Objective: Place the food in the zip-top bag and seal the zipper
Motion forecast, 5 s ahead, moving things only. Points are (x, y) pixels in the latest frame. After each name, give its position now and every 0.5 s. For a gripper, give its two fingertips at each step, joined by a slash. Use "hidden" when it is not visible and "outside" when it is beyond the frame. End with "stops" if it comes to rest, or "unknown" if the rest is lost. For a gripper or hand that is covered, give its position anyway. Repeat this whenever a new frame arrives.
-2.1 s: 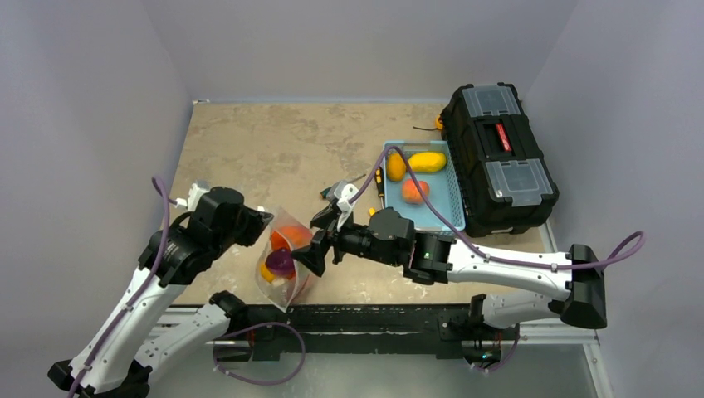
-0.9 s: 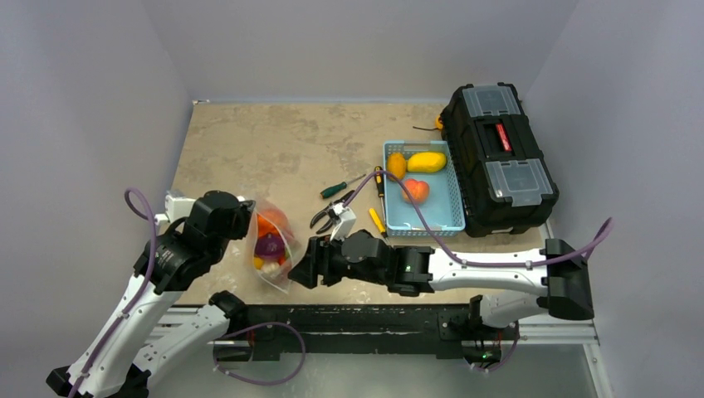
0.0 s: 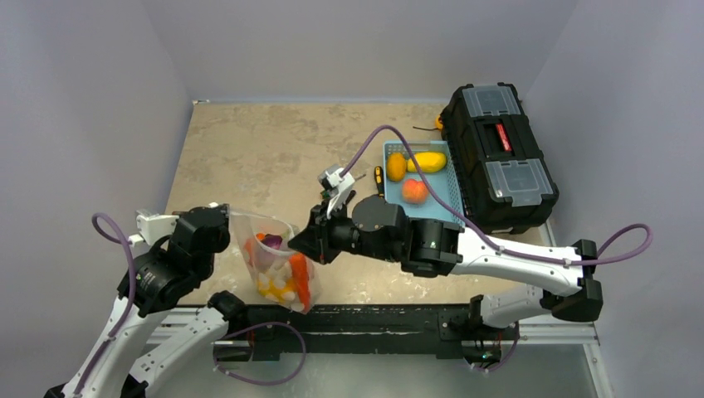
clear zip-top bag of toy food: (274, 262) (280, 255) (285, 249) (297, 255) (301, 259) stops
robot's left gripper: (225, 206)/(225, 205) (228, 210)/(228, 209) (270, 203)/(271, 203) (319, 227)/(320, 227) (327, 232)/(327, 233) (319, 220)/(325, 240) (331, 210)/(337, 223) (331, 216)/(334, 228) (333, 222)/(334, 224) stops
robot's right gripper: (289, 244)/(291, 242) (290, 268)/(306, 235) (294, 245)/(314, 212) (317, 248)/(319, 212) (328, 241)/(326, 233) (325, 240)/(325, 238) (326, 237)/(326, 236) (326, 233)/(326, 232) (326, 233)/(326, 231) (325, 235)/(325, 232) (318, 237)/(318, 236)

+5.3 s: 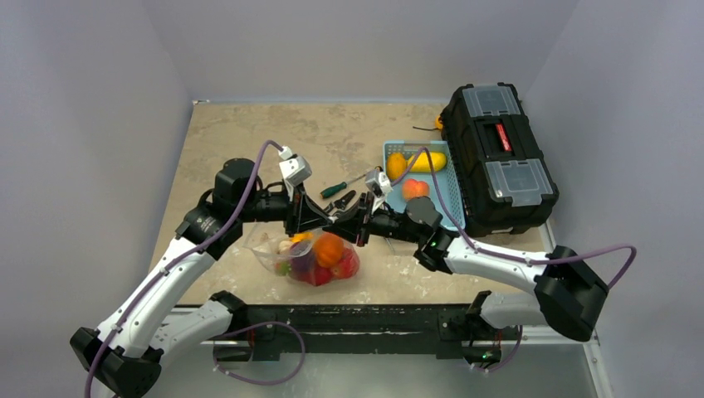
clear zip-top bag of toy food: (306, 255) (305, 254) (304, 255) (315, 257) (327, 258) (323, 259) (316, 260) stops
robot's left gripper: (331, 219)/(332, 220) (330, 219)/(330, 220) (329, 223)/(330, 224) (317, 215)/(328, 236) (321, 228)/(323, 233) (322, 233)/(322, 234) (322, 234)/(322, 235) (324, 236)/(324, 237) stops
robot's right gripper: (323, 225)/(323, 224) (333, 221)/(333, 220) (327, 247)/(329, 226) (327, 238)/(328, 237) (332, 234)/(332, 233) (327, 226)/(333, 207) (327, 224)/(334, 211) (333, 222)/(336, 216) (333, 225)/(334, 221) (340, 220)/(341, 219) (339, 229)/(343, 216)

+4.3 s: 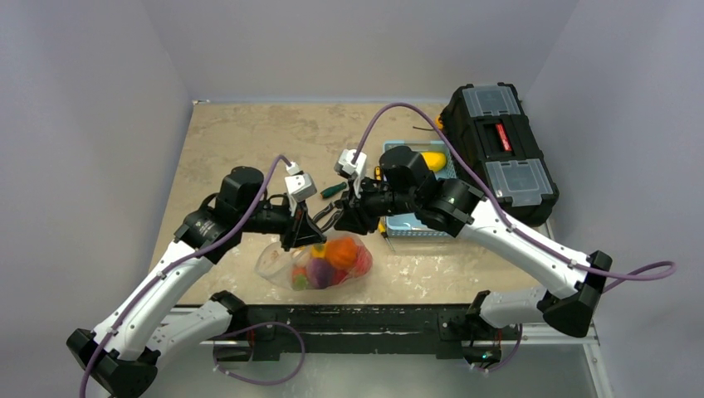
robot's right gripper: (335, 225)/(338, 219) (339, 225)/(342, 216) (340, 227)/(341, 222) (338, 230)/(341, 221) (339, 228)/(339, 226) (339, 229)/(340, 227) (339, 232)/(339, 230) (333, 234)/(333, 232) (328, 232)/(329, 229) (325, 241)/(327, 232) (338, 248)/(339, 232)

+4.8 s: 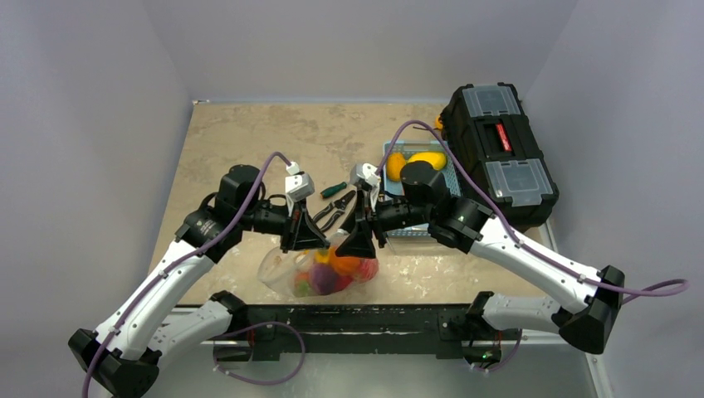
robot's right gripper: (336, 251)/(337, 233) (340, 245)/(340, 241) (339, 240)/(339, 239) (340, 241)/(342, 228) (334, 234)/(340, 214) (334, 234)/(338, 222) (335, 236)/(336, 232) (329, 244)/(329, 242) (323, 253)/(323, 251) (343, 243)/(345, 225) (340, 245)/(339, 233)

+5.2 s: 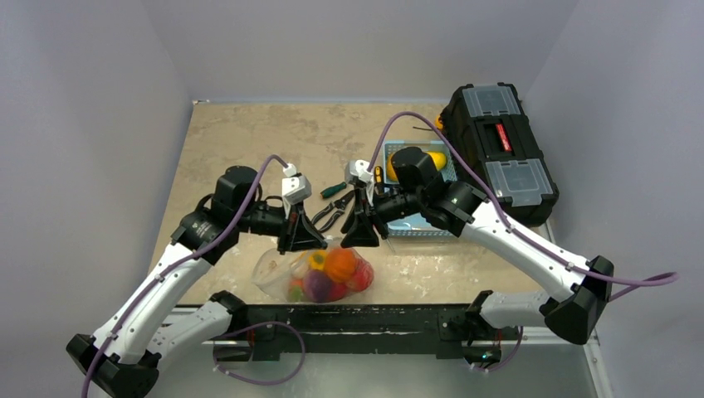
clear zip-top bag of toy food: (315, 273) (309, 267) (307, 265) (307, 265) (307, 263) (307, 257) (308, 257) (308, 256) (309, 253) (314, 251) (320, 249)
robot's left gripper: (327, 243)/(327, 244) (322, 237)/(322, 237) (322, 237)/(322, 237) (322, 236)/(322, 237) (321, 236)/(321, 237) (319, 216)/(325, 238) (323, 209)/(330, 228) (327, 218)/(328, 221) (326, 217)/(327, 219) (323, 214)/(324, 216) (318, 222)/(319, 223)
robot's right gripper: (341, 244)/(341, 232) (331, 238)/(330, 230) (331, 234)/(331, 232) (330, 232)/(329, 229) (329, 229)/(329, 227) (333, 224)/(333, 222) (331, 221)/(331, 219) (332, 221)/(332, 220) (332, 217)/(332, 215) (342, 200)/(344, 199) (359, 199)/(361, 199)

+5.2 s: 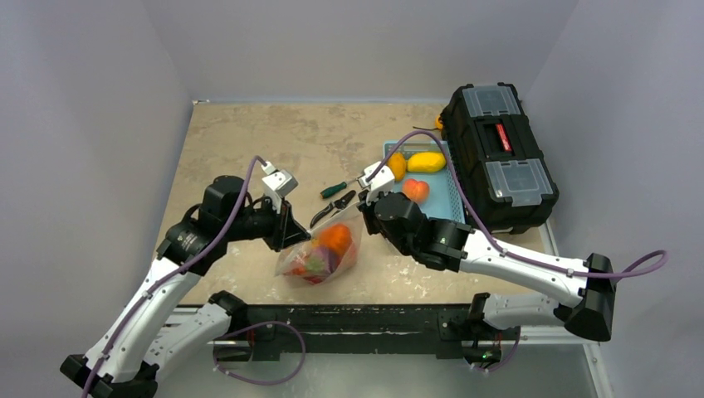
clear zip-top bag of toy food: (322, 248) (323, 250) (324, 249) (328, 245) (329, 242) (329, 242) (276, 227) (227, 197) (240, 188) (253, 190) (266, 191)
robot's left gripper: (308, 234)/(309, 235) (296, 248)/(297, 249) (280, 262)/(282, 263) (266, 267)/(281, 274) (301, 217)/(324, 231) (321, 227)/(322, 227) (264, 211)/(265, 212) (224, 158)/(225, 158) (268, 173)/(283, 178) (258, 162)/(286, 168) (204, 197)/(236, 206)
robot's right gripper: (363, 202)/(364, 201) (366, 199)/(367, 198) (367, 197)/(368, 196) (363, 198)/(364, 197) (356, 203)/(358, 202) (354, 204)/(357, 201) (352, 202)/(384, 181) (352, 209)/(384, 189) (355, 211)/(387, 192) (383, 199)/(420, 188) (455, 167)/(497, 169)

